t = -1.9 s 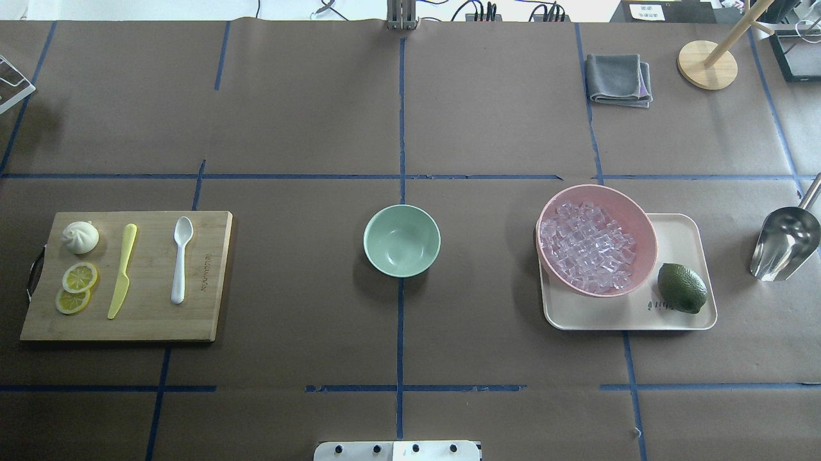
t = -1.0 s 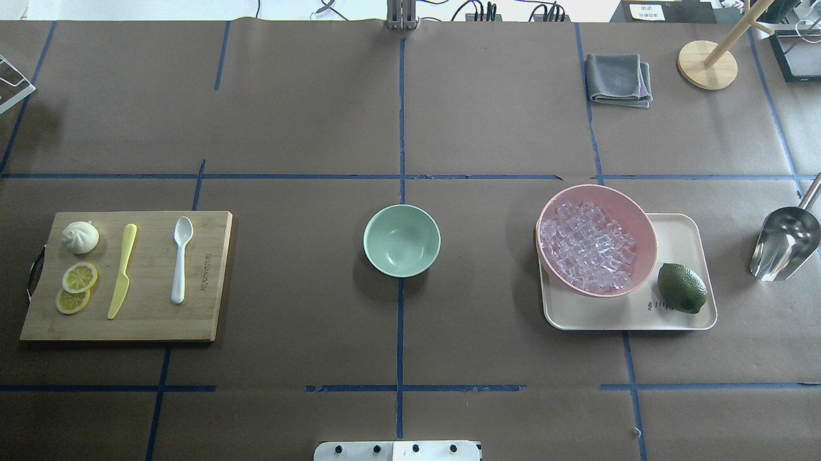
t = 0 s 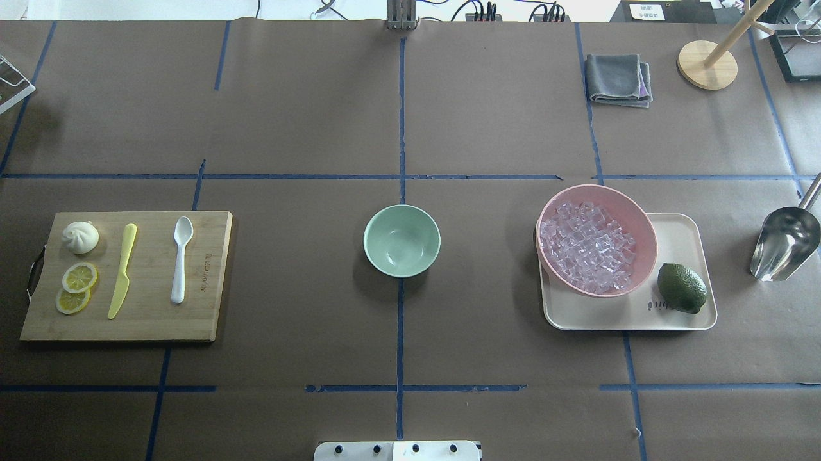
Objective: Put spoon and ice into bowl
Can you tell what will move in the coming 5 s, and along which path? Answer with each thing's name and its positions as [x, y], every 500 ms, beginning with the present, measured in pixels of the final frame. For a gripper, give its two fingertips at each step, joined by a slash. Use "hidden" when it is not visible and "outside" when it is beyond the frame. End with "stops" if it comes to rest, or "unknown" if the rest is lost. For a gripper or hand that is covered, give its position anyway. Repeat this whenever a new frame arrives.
white plastic spoon: [181, 257] [181, 257] [181, 257] [181, 257] [181, 257] [181, 257] [181, 257] [179, 258] [181, 259] [193, 253] [254, 235]
robot's left gripper: outside outside [36, 224]/[86, 220] [129, 254]/[179, 251] [146, 266]/[193, 264] [153, 266]/[198, 264] [158, 264]/[201, 263] [165, 264]/[200, 263] [176, 264]/[191, 264] [184, 262]/[193, 262] [250, 236]/[259, 234]

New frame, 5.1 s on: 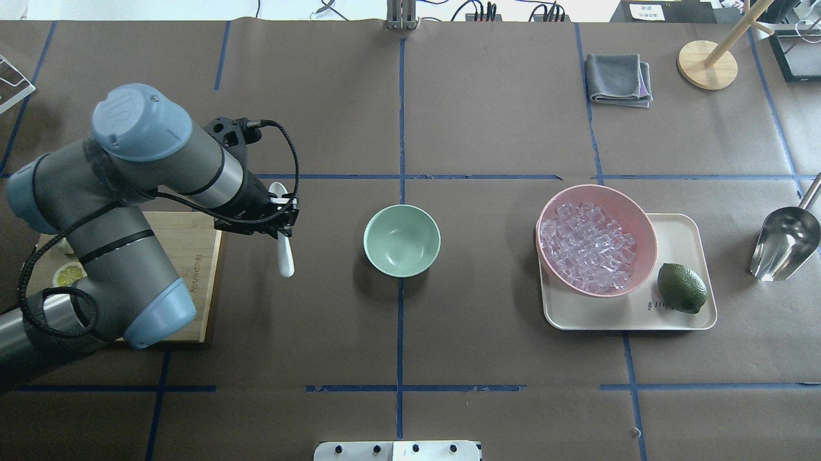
white plastic spoon: [282, 228] [380, 251] [399, 255] [405, 256] stops
robot's left gripper: [282, 235]/[291, 234] [381, 257]/[390, 255] [400, 262]/[409, 259] [391, 261]/[421, 253] [358, 253]/[407, 237] [329, 254]/[379, 238] [326, 252]/[375, 236] stops
robot's right gripper: outside outside outside outside [769, 209]/[814, 222] [650, 201]/[696, 214] [591, 231]/[638, 236] [568, 239]/[616, 241] [574, 240]/[620, 241] [578, 246]/[620, 246] [590, 247]/[606, 247]

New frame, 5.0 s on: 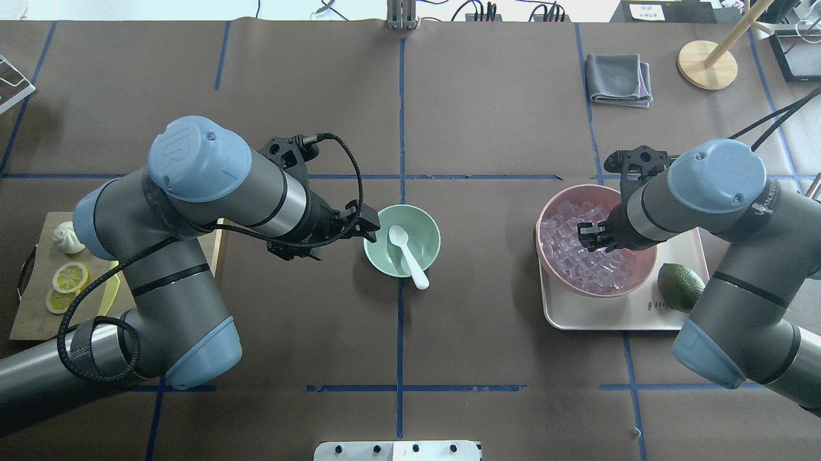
clear ice cube: [586, 239] [573, 236] [496, 229] [428, 228] [413, 238] [416, 248] stops
robot's left gripper: [322, 254]/[371, 238] [322, 253]/[372, 237] [296, 254]/[347, 237] [286, 251]/[336, 234] [283, 250]/[333, 232] [275, 244]/[325, 225] [213, 247]/[263, 236] [107, 241]/[157, 245] outside/[20, 237] outside outside
robot's right gripper: [590, 247]/[606, 247] [580, 240]/[594, 241] [497, 234]/[510, 236] [424, 228]/[437, 232] [399, 224]/[418, 230] [395, 215]/[442, 231] [527, 189]/[575, 209] [682, 204]/[732, 217] outside outside outside

